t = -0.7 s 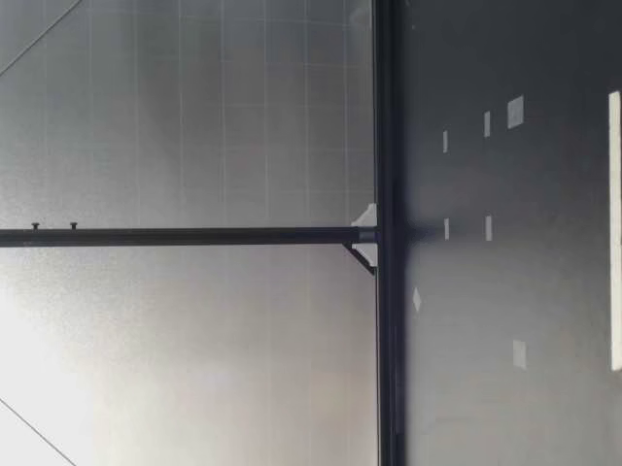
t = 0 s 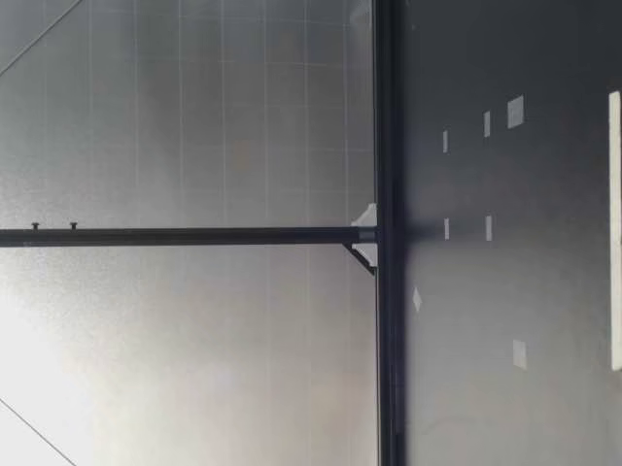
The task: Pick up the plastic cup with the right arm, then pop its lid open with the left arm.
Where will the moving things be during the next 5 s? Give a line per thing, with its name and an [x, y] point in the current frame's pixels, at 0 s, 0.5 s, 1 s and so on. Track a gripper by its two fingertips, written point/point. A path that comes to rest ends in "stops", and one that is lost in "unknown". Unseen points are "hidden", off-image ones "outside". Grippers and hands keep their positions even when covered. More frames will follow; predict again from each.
clear plastic cup: hidden hidden hidden hidden hidden hidden hidden hidden hidden [473, 167] [416, 139]
clear plastic lid: hidden hidden hidden hidden hidden hidden hidden hidden hidden [455, 179] [351, 116]
left gripper: outside outside outside outside outside outside outside outside outside [397, 294]/[503, 298] [265, 225]/[436, 224]
right gripper: outside outside outside outside outside outside outside outside outside [486, 170]/[508, 156] [433, 169]/[469, 158]

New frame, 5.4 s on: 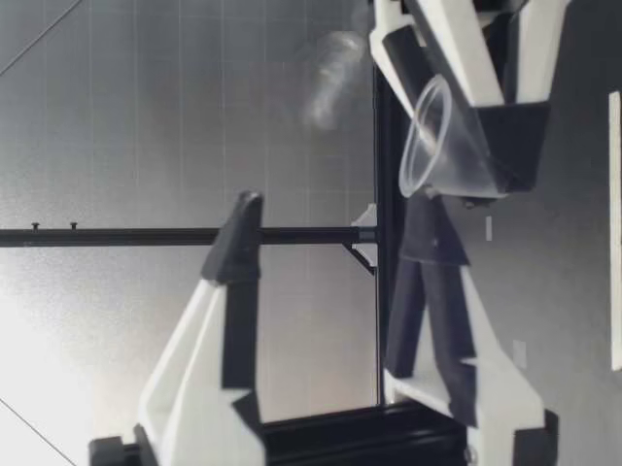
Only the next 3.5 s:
clear plastic cup: [453, 146] [391, 105] [328, 64] [343, 60] [358, 68] [373, 76] [382, 78] [380, 80]
clear plastic lid: [331, 80] [394, 89] [457, 98] [469, 100] stops
left gripper: [252, 194]/[424, 192] [308, 237]/[420, 255] [365, 280]/[416, 318] [380, 290]/[418, 332] [390, 291]/[433, 335] [401, 292]/[449, 336] [409, 292]/[459, 336] [412, 293]/[464, 336]
right gripper: [474, 202]/[517, 188] [419, 162]/[448, 142] [363, 122]/[378, 95] [376, 118]/[390, 89] [390, 127]/[407, 97] [404, 134]/[426, 105] [413, 138]/[437, 108] [411, 139]/[435, 109]

